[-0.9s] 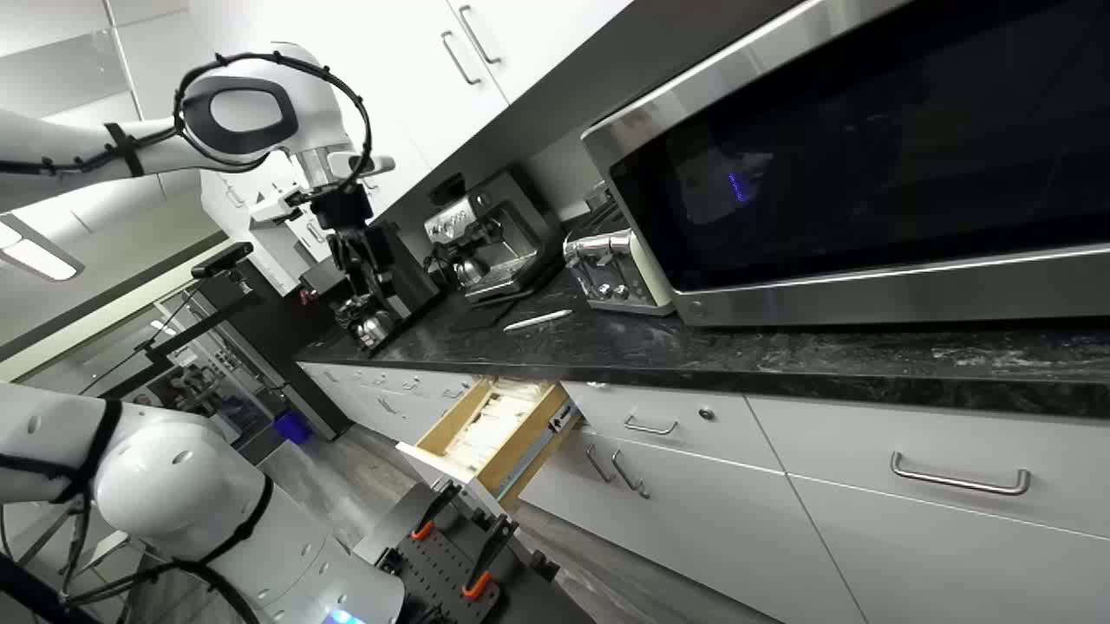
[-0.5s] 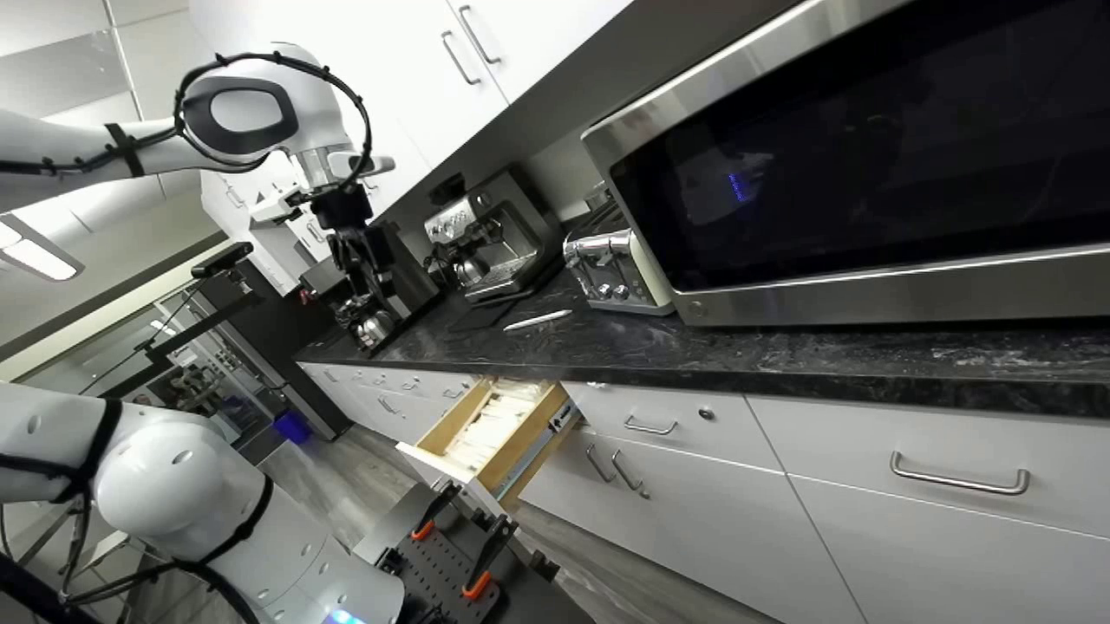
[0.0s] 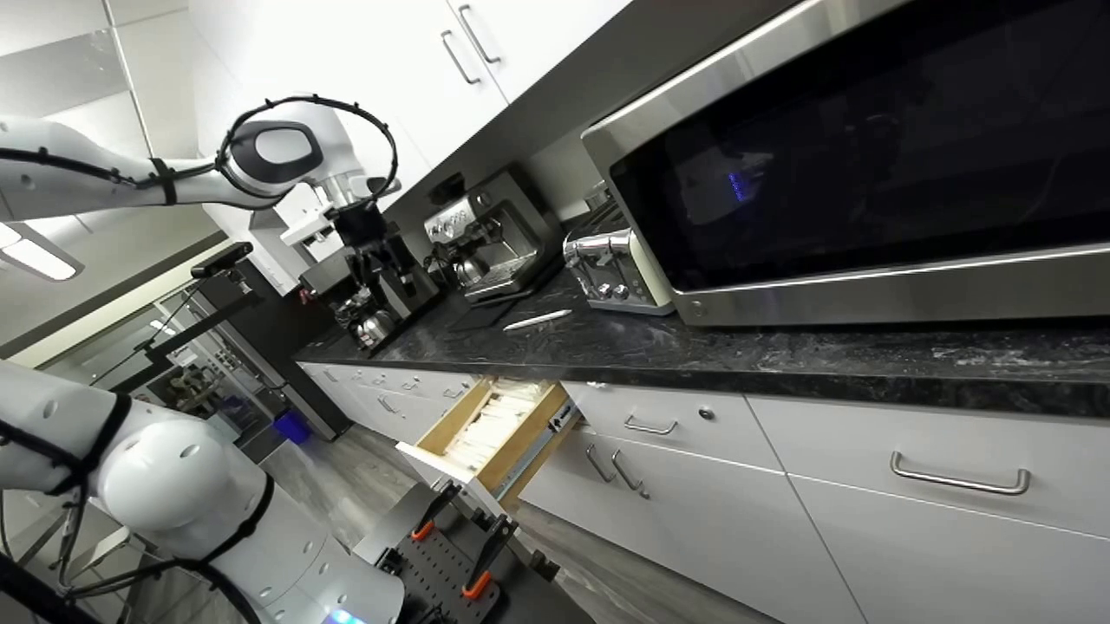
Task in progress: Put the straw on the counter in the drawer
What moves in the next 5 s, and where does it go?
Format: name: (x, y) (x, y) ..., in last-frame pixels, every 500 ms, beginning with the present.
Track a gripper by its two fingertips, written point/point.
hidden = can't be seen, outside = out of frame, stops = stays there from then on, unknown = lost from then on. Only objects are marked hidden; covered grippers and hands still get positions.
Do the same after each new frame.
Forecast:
white wrapped straw: (538, 321) (538, 321) (538, 321) (538, 321) (538, 321) (538, 321) (538, 321) (538, 321) (534, 325) (527, 332) (510, 348)
gripper: (413, 296)/(385, 304) (441, 289)/(411, 308) (443, 289)/(413, 308) (464, 272)/(435, 297) (501, 262)/(476, 285) (519, 282)/(499, 302) (526, 291)/(506, 311) (541, 303)/(524, 324) (542, 315)/(533, 326) (537, 320)/(537, 321) (514, 349)/(514, 350)

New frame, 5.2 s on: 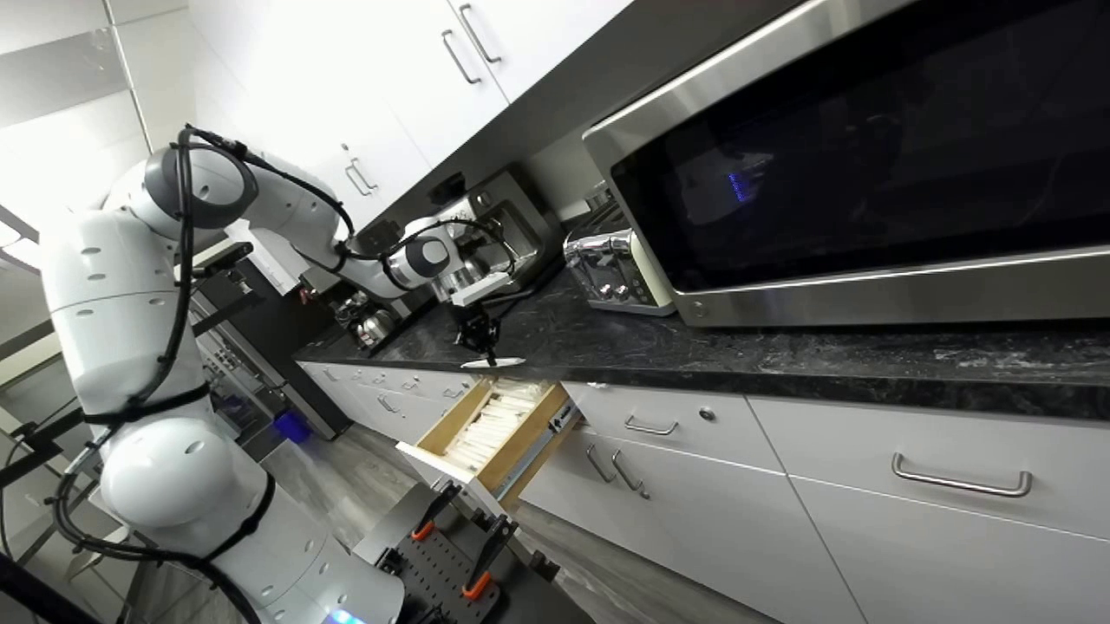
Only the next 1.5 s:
white wrapped straw: (493, 362) (453, 390) (452, 421) (474, 452)
gripper: (495, 364)/(494, 364) (455, 394)/(455, 394) (441, 399)/(430, 410) (442, 383)/(419, 408)

